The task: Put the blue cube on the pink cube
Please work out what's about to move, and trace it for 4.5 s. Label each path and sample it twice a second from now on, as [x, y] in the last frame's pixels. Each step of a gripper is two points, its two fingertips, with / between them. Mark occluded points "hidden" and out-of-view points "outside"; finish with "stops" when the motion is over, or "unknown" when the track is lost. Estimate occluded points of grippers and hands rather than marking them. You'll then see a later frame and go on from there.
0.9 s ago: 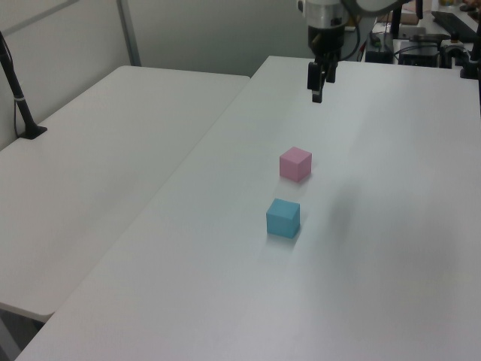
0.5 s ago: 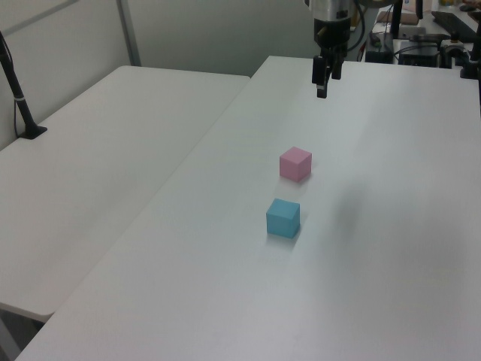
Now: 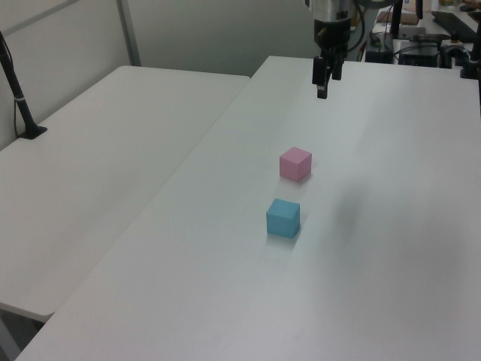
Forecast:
blue cube: [283, 218] [283, 218] [283, 218] [283, 218] [280, 215] [277, 180] [287, 143] [297, 145] stops
gripper: [336, 82]/[323, 99] [332, 92]/[319, 109] [314, 150]/[304, 171] [297, 196]/[285, 219] [294, 213]/[283, 233] [285, 176]/[278, 188] [295, 137]/[288, 147] [305, 139]/[297, 152] [304, 123]/[293, 140] [338, 69]/[326, 85]

